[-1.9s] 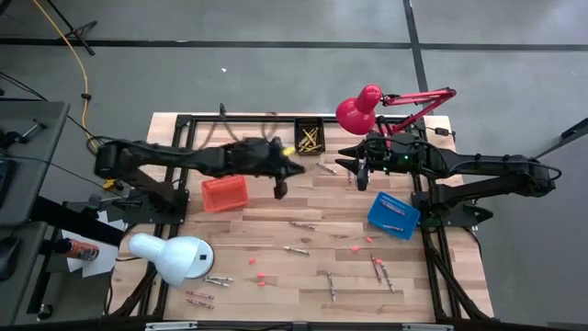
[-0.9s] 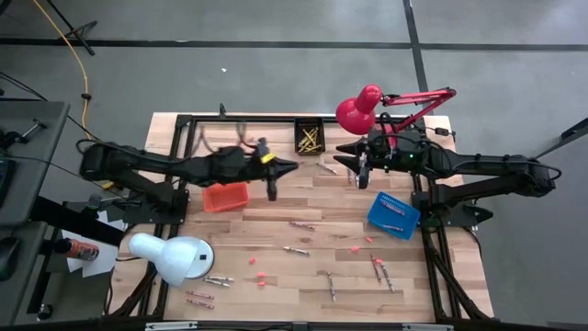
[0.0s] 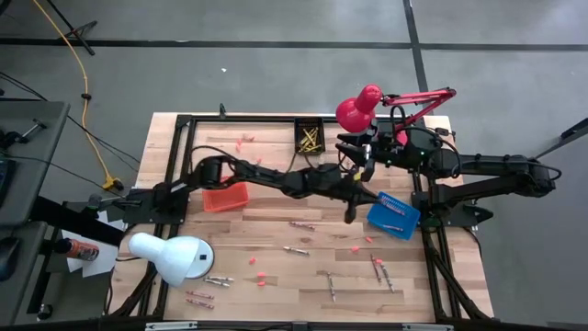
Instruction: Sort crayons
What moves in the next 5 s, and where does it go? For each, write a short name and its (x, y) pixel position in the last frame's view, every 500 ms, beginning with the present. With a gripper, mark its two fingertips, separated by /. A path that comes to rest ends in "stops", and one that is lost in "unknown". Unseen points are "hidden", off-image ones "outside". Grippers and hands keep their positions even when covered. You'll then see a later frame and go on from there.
pink crayon: (379, 200) (383, 209) (383, 216) (382, 221) (382, 221) (382, 221) (382, 221) (382, 221) (382, 221) (381, 220) (377, 217)
robot's left gripper: (379, 200)/(379, 200) (384, 207)/(384, 209) (380, 193)/(381, 201) (338, 189)/(337, 190) (317, 194)/(317, 194) (328, 192)/(328, 192) (333, 186)/(333, 186) (290, 150)/(290, 150) (270, 137)/(270, 137) stops
robot's right gripper: (336, 145)/(337, 137) (336, 146)/(337, 138) (335, 146)/(337, 139) (335, 150)/(336, 142) (324, 168)/(324, 160) (311, 141)/(310, 132) (319, 94)/(318, 88) (327, 135)/(327, 126) (370, 206)/(374, 200) (387, 203)/(387, 202) (373, 196)/(373, 196)

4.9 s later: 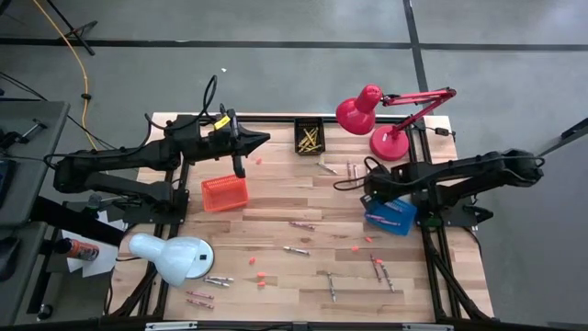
pink crayon: (349, 173) (349, 173) (349, 173) hidden hidden hidden (334, 176) hidden hidden (331, 179) (331, 179)
robot's right gripper: (377, 196)/(377, 196) (366, 200)/(366, 200) (349, 178)/(350, 177) (346, 179)/(353, 177) (347, 178)/(354, 177) (349, 181)/(349, 181) (329, 177)/(329, 177) (315, 172)/(315, 172) (317, 179)/(317, 179) (326, 187)/(326, 187) (333, 191)/(340, 185)

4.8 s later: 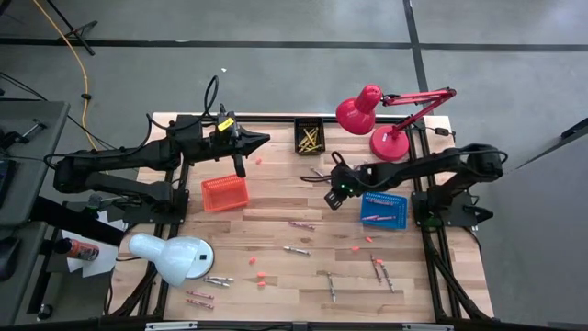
pink crayon: (331, 179) hidden hidden hidden hidden (310, 178) (303, 170) hidden hidden hidden hidden
robot's left gripper: (270, 136)/(270, 136) (270, 136)/(270, 136) (270, 137)/(270, 137) (270, 138)/(270, 138) (259, 135)/(259, 135) (274, 146)/(274, 146) (279, 156)/(279, 156) (262, 147)/(262, 147) stops
robot's right gripper: (332, 191)/(337, 187) (332, 188)/(340, 183) (333, 191)/(340, 187) (341, 190)/(342, 190) (344, 187)/(344, 187) (307, 179)/(307, 179) (305, 174)/(305, 174) (353, 202)/(353, 202) (396, 211)/(396, 211) (391, 214)/(391, 213) (388, 213)/(389, 209)

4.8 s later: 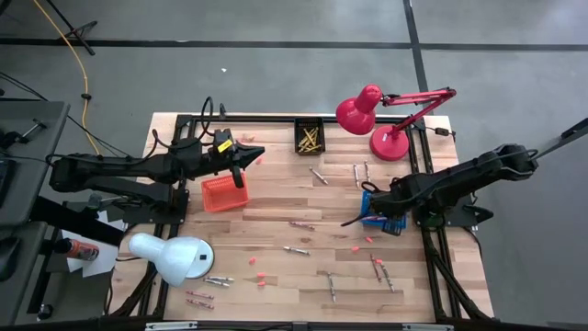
robot's left gripper: (265, 149)/(265, 149) (265, 149)/(265, 149) (266, 154)/(266, 154) (267, 165)/(267, 165) (267, 164)/(267, 164) (298, 192)/(298, 197) (312, 223)/(310, 232) (307, 224)/(306, 232) (303, 226)/(303, 227) (304, 200)/(304, 200) (275, 154)/(275, 154)
robot's right gripper: (389, 213)/(390, 210) (385, 213)/(387, 204) (318, 183)/(321, 171) (312, 173)/(313, 169) (310, 168)/(310, 168) (329, 161)/(329, 161) (336, 158)/(336, 158) (336, 159)/(336, 159) (336, 159)/(336, 159) (337, 161)/(337, 161) (330, 168)/(330, 168)

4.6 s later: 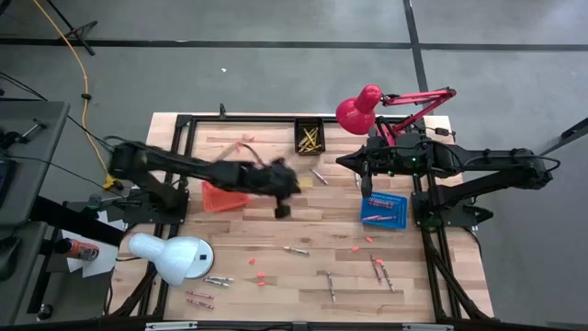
pink crayon: hidden hidden (266, 158) (296, 173) (345, 194) (380, 205) stops
robot's left gripper: (300, 189)/(300, 189) (271, 153)/(271, 153) (269, 154)/(269, 154) (291, 163)/(291, 163) (350, 192)/(350, 192) (384, 201)/(384, 201) (382, 199)/(384, 204) (361, 192)/(360, 198) (318, 174)/(318, 174) (274, 152)/(274, 152) (272, 149)/(272, 149)
robot's right gripper: (337, 161)/(337, 161) (324, 170)/(324, 170) (315, 171)/(315, 171) (316, 164)/(316, 164) (330, 156)/(330, 156) stops

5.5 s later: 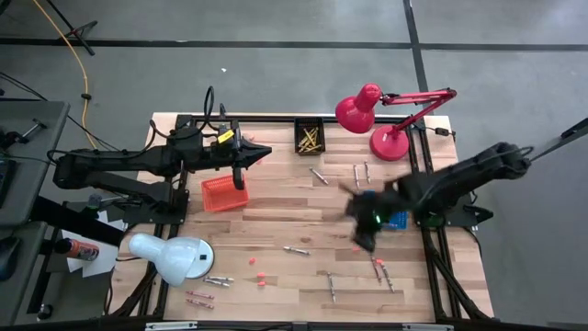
pink crayon: (376, 268) hidden hidden hidden hidden (323, 211) (288, 173) (300, 175) (344, 198) (376, 205) (379, 204)
robot's right gripper: (352, 241)/(352, 241) (380, 273)/(381, 272) (370, 274)/(381, 269) (374, 272)/(379, 270) (376, 270)/(376, 270) (324, 214)/(324, 214) (286, 169)/(286, 169) (287, 171)/(287, 171) (344, 199)/(344, 199) (378, 207)/(378, 207) (386, 213)/(387, 213)

